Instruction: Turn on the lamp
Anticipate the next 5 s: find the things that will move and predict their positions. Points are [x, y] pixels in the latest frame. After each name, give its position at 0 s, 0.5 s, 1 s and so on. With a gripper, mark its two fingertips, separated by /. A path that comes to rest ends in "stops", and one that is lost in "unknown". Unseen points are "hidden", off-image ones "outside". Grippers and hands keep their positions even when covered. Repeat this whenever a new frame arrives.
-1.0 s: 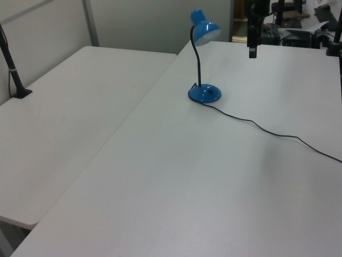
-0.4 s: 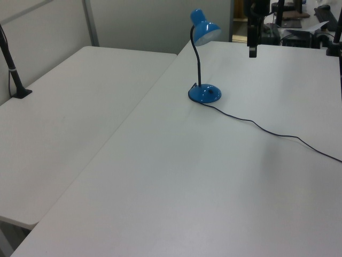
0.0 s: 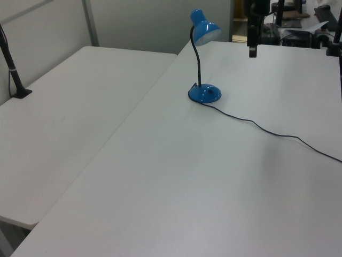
gripper: [258, 45]/[253, 57] [256, 50]/[254, 57] [255, 54]/[255, 54] [253, 53]/[253, 53] [235, 49]/[235, 49] [223, 56]/[222, 56] [221, 73]/[221, 73] [217, 81]/[217, 81] [215, 81]/[215, 81] [212, 83]/[212, 83] [210, 85]/[210, 85]

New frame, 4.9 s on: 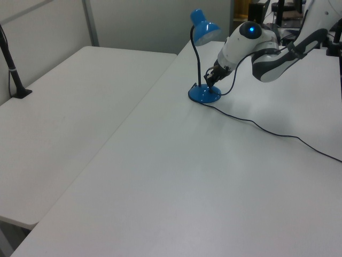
gripper: [210, 85]/[210, 85] [210, 87]/[210, 87] [210, 88]/[210, 88] [210, 89]/[210, 89] [209, 89]/[209, 89] [207, 88]/[206, 88] [203, 95]/[203, 95] [218, 91]/[218, 91] [250, 64]/[250, 64] [260, 45]/[260, 45] [261, 41]/[260, 46]

